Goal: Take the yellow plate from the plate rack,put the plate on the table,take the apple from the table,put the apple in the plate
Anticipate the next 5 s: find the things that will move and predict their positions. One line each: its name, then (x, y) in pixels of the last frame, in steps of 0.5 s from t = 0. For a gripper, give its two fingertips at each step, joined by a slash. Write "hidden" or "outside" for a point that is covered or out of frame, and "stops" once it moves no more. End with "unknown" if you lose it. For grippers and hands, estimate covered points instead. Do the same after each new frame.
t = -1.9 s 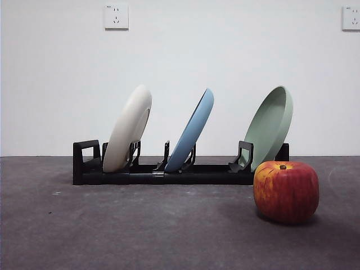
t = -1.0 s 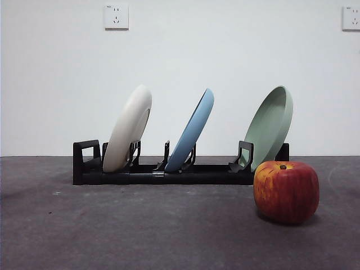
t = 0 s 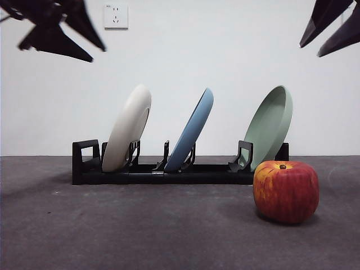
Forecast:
pale yellow plate: (127, 129) (127, 129) (127, 123) (128, 66) (135, 78) (141, 153) (141, 206) (142, 210) stops
red apple: (286, 192) (286, 192) (286, 192) (286, 192) (286, 192) (286, 192) (286, 192) (286, 192) (288, 193) (289, 191) (209, 106)
left gripper: (92, 60)/(105, 50) (117, 91)/(136, 83) (135, 89)/(148, 89) outside outside (180, 140)/(188, 148) (177, 176)/(197, 186) (174, 138)/(205, 150) outside outside outside
right gripper: (300, 46)/(318, 56) (299, 46)/(320, 57) (299, 46)/(321, 57) (299, 46)/(321, 57) (299, 46)/(321, 57) (299, 46)/(322, 57) (295, 44)/(320, 58) (272, 77)/(308, 89) (253, 159)/(300, 157) (258, 211)/(305, 198) (179, 119)/(225, 113)

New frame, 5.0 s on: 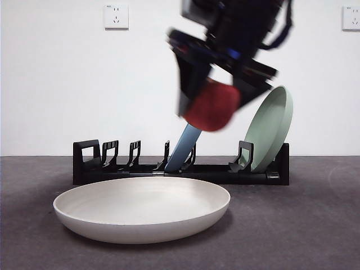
red apple: (211, 103) (174, 163) (158, 187) (154, 186) (151, 187) stops
right gripper: (181, 116)/(227, 110) (143, 181)/(191, 170) (127, 207)/(175, 193) (123, 207)/(176, 195) (120, 174)/(172, 169) (142, 96)/(185, 103) (213, 4)/(245, 19) outside (337, 52)/(340, 56) stops

